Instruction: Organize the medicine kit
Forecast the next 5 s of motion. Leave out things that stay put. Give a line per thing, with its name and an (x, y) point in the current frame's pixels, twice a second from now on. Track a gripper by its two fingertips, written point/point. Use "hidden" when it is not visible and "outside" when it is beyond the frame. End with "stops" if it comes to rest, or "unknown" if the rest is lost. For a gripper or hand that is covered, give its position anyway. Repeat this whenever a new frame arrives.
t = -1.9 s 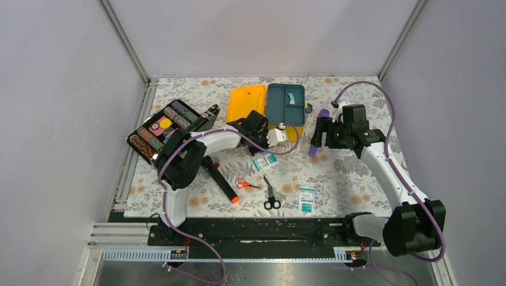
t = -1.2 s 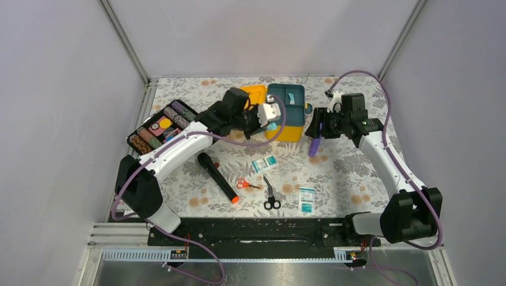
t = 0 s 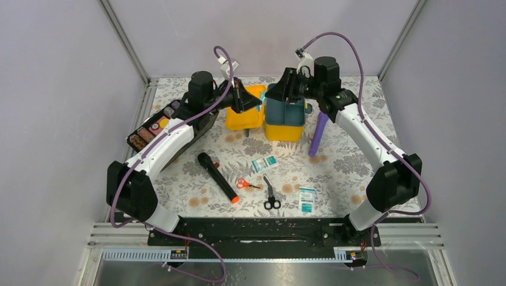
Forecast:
small teal sachet: (262, 100) (261, 103) (272, 101) (293, 97) (298, 97) stops
robot's left gripper: (261, 101)/(261, 101) (260, 103)/(260, 103) (251, 103)/(260, 108) (243, 107)/(254, 114) (241, 109)/(252, 116) (237, 115)/(248, 123) (236, 130)/(244, 143) (233, 153)/(238, 164) (222, 155)/(227, 164) (214, 160)/(218, 167) (213, 163)/(215, 167)
robot's right gripper: (265, 94)/(271, 94) (263, 96)/(263, 96) (270, 92)/(270, 92) (296, 85)/(296, 85) (298, 91)/(301, 90) (298, 89)/(308, 87) (303, 133)/(315, 131) (303, 151)/(315, 149) stops

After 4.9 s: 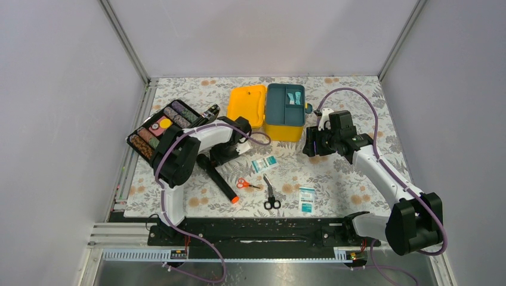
robot's left gripper: (213, 163)/(215, 166) (230, 158)/(230, 158) (226, 157)/(230, 165) (217, 160)/(222, 168) (216, 162)/(220, 169) (219, 166)/(222, 171) (240, 156)/(242, 160) (274, 117)/(276, 122) (297, 98)/(300, 101) (294, 86)/(302, 92) (278, 84)/(294, 99)
robot's right gripper: (303, 151)/(315, 149) (303, 151)/(315, 149) (303, 151)/(315, 149) (303, 151)/(315, 149) (303, 151)/(315, 149) (303, 151)/(315, 149) (303, 151)/(315, 149) (307, 148)/(320, 146) (309, 150)/(321, 148) (311, 152)/(324, 150) (308, 152)/(328, 149)

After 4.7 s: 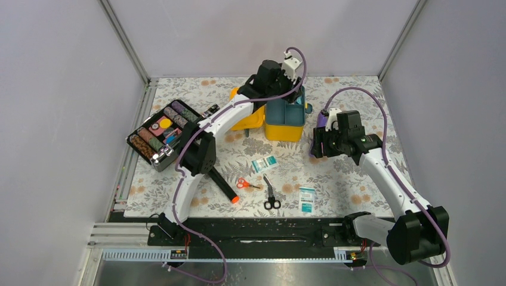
robot's left gripper: (291, 84)/(301, 92) (264, 84)/(279, 104) (232, 144)/(240, 166) (229, 154)/(240, 173) (232, 155)/(243, 174) (230, 159)/(242, 175) (233, 149)/(246, 163) (237, 142)/(250, 155) (234, 138)/(248, 152) stops
robot's right gripper: (311, 152)/(324, 150) (307, 155)/(327, 152) (304, 161)/(323, 157) (304, 180)/(313, 170) (314, 200)/(313, 188) (310, 198)/(307, 191) (308, 189)/(308, 189) (303, 185)/(310, 175) (303, 181)/(311, 180) (305, 191)/(316, 191) (310, 192)/(310, 192)

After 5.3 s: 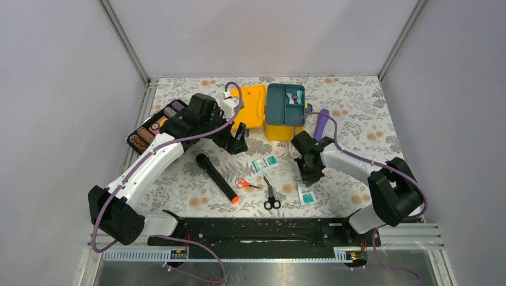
white and teal packet: (306, 191) (296, 136) (292, 112) (292, 112) (292, 112) (292, 113) (295, 110) (298, 112) (297, 117) stops
robot's left gripper: (233, 137)/(247, 148) (234, 122)/(249, 137) (233, 117)/(248, 132) (231, 116)/(247, 130) (231, 115)/(247, 129) (230, 115)/(245, 130) stops
robot's right gripper: (308, 185)/(308, 185) (292, 130)/(292, 130) (296, 103)/(296, 103) (296, 105)/(296, 105) (295, 108)/(302, 108) (289, 99)/(295, 98) (293, 102)/(294, 102) (296, 105)/(297, 105) (299, 106)/(301, 106) (300, 118)/(301, 118) (297, 118)/(299, 118)

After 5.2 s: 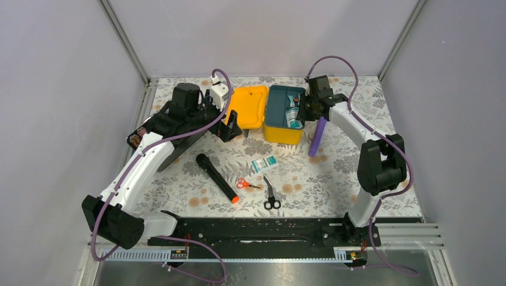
robot's left gripper: (226, 116)/(242, 131) (226, 116)/(242, 131) (226, 116)/(242, 131) (226, 116)/(242, 131) (224, 118)/(240, 133) (231, 122)/(244, 142) (256, 141)/(261, 159) (258, 152)/(265, 166) (262, 158)/(264, 162) (261, 161)/(261, 162) (257, 154)/(265, 166)
robot's right gripper: (298, 118)/(300, 118) (300, 118)/(303, 119) (299, 122)/(300, 123) (302, 120)/(304, 120) (294, 118)/(296, 119) (292, 111)/(295, 111) (304, 114)/(310, 114) (315, 118)/(322, 118) (315, 121)/(322, 120) stops

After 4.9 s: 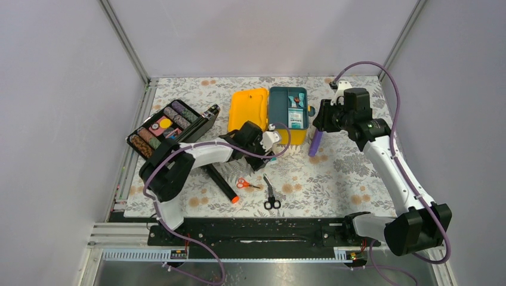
white and teal packet: (265, 162) (266, 159) (263, 156) (264, 156) (265, 155) (266, 152) (271, 140) (276, 129) (283, 119) (291, 110) (298, 112)
robot's left gripper: (257, 154)/(264, 166) (263, 158)/(264, 160) (264, 158)/(264, 159) (254, 146)/(262, 156) (256, 150)/(264, 158) (263, 157)/(264, 157) (271, 140)/(272, 141) (273, 125)/(274, 126) (270, 122)/(277, 130) (251, 122)/(262, 133) (246, 129)/(256, 141)
robot's right gripper: (314, 122)/(321, 122) (314, 124)/(321, 124) (313, 126)/(320, 125) (310, 126)/(317, 125) (309, 126)/(317, 126) (310, 126)/(317, 126) (298, 128)/(309, 127) (285, 121)/(290, 121) (284, 120)/(284, 120) (298, 102)/(298, 102) (302, 110)/(302, 110)

